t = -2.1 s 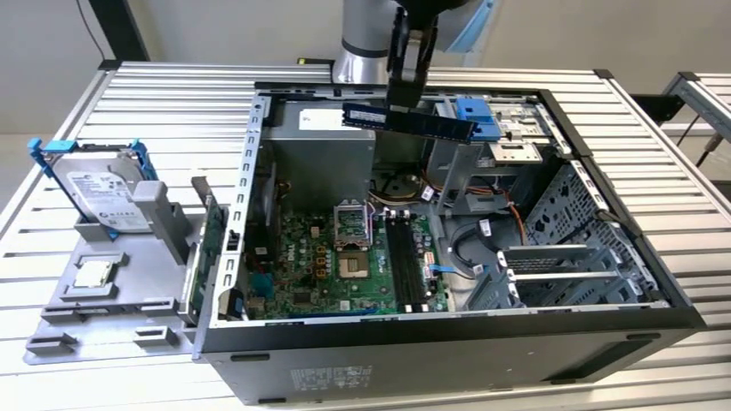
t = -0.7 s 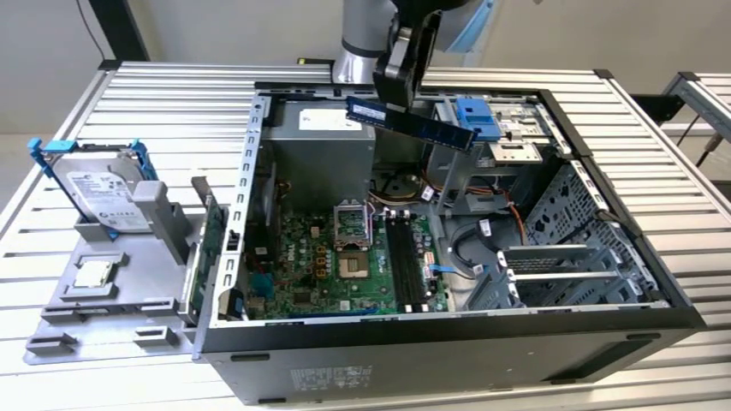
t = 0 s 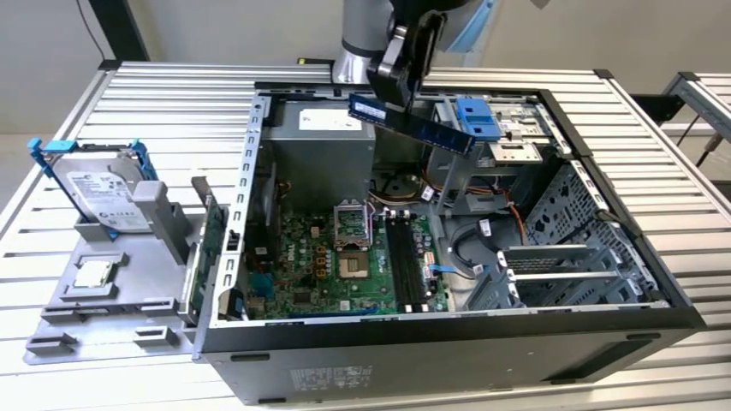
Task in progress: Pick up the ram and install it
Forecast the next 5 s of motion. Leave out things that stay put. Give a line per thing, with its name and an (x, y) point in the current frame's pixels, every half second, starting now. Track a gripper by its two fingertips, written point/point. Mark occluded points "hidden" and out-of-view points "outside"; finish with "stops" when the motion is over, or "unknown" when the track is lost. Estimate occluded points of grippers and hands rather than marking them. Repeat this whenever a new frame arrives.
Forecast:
black robot gripper: (395, 113)/(399, 111) (395, 115)/(399, 112) (395, 116)/(400, 114) (395, 119)/(400, 116) (395, 121)/(401, 119) (396, 123)/(401, 121) (396, 124)/(402, 122) stops

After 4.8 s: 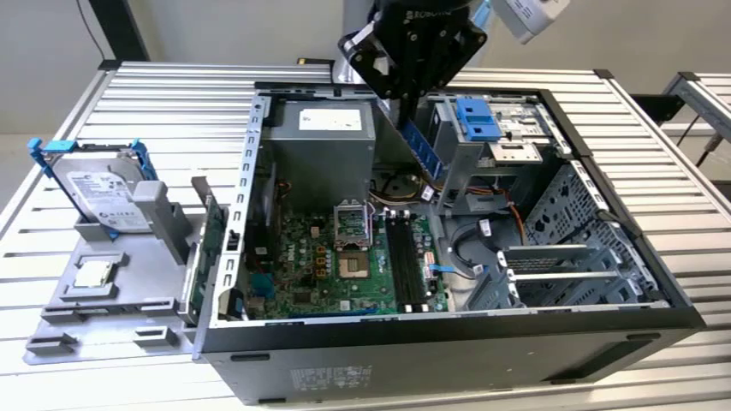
RAM stick: (410, 134) (409, 135) (409, 136) (408, 137) (409, 137) (415, 137) (428, 138) (443, 139) (442, 145) stops
black robot gripper: (399, 129)/(404, 127) (399, 129)/(405, 127) (400, 129)/(405, 128) (399, 129)/(405, 128) (401, 129)/(407, 128) (407, 129)/(413, 128) (419, 130)/(426, 129) (434, 131)/(441, 130) (433, 137)/(440, 136) stops

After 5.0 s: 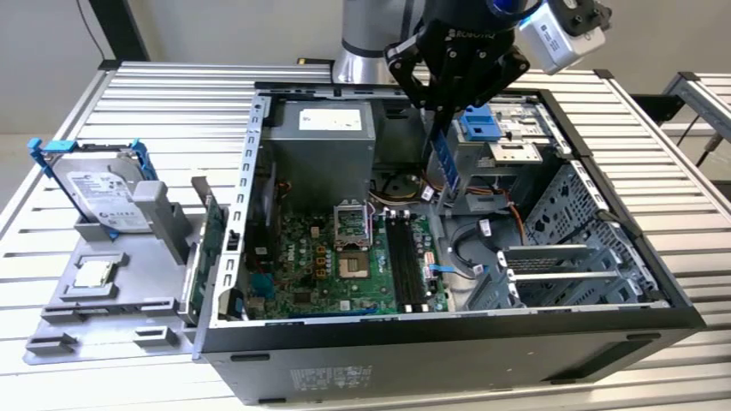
RAM stick: (442, 150) (443, 152) (443, 155) (443, 157) (442, 159) (441, 161) (440, 164) (439, 166) (439, 169) (437, 174) (436, 179)
black robot gripper: (433, 142)/(440, 140) (434, 144)/(440, 143) (434, 147)/(441, 146) (434, 149)/(441, 148) (433, 151)/(440, 150) (433, 153)/(440, 152) (432, 156)/(439, 155) (431, 158)/(438, 157) (431, 161)/(437, 160) (430, 166)/(437, 165) (429, 171)/(436, 170)

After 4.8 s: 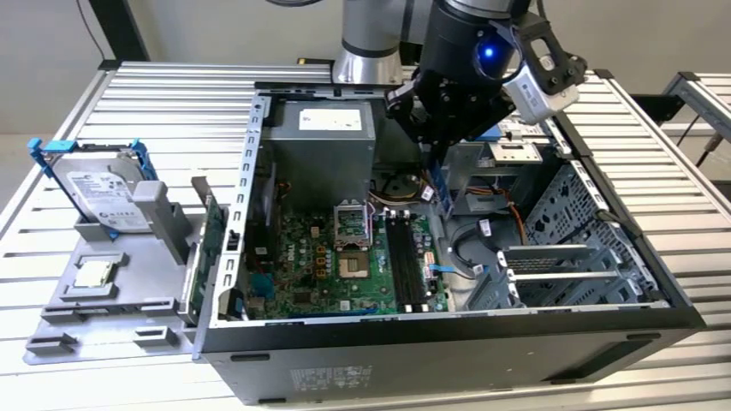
RAM stick: (436, 177) (435, 182) (434, 187) (433, 192) (431, 197) (430, 201) (428, 205) (426, 212) (423, 218) (419, 223) (417, 227)
black robot gripper: (429, 169)/(436, 168) (428, 174)/(435, 173) (427, 179)/(434, 178) (426, 184)/(433, 183) (425, 188)/(432, 187) (424, 193)/(431, 191) (423, 198)/(429, 196) (421, 205)/(428, 204) (419, 211)/(425, 210) (414, 216)/(421, 215) (413, 220)/(420, 219)

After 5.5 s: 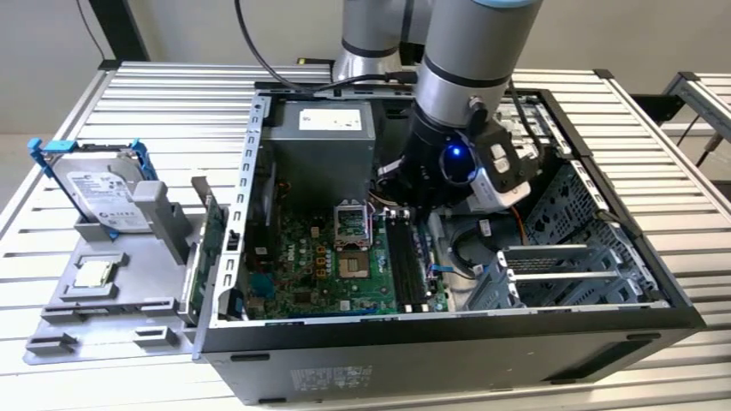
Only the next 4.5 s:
RAM stick: (418, 231) (421, 239) (423, 246) (422, 248) (420, 250) stops
black robot gripper: (415, 224)/(421, 223) (417, 232)/(424, 231) (419, 239)/(425, 238) (418, 241)/(424, 240) (417, 243)/(422, 242) (416, 245)/(422, 244) stops

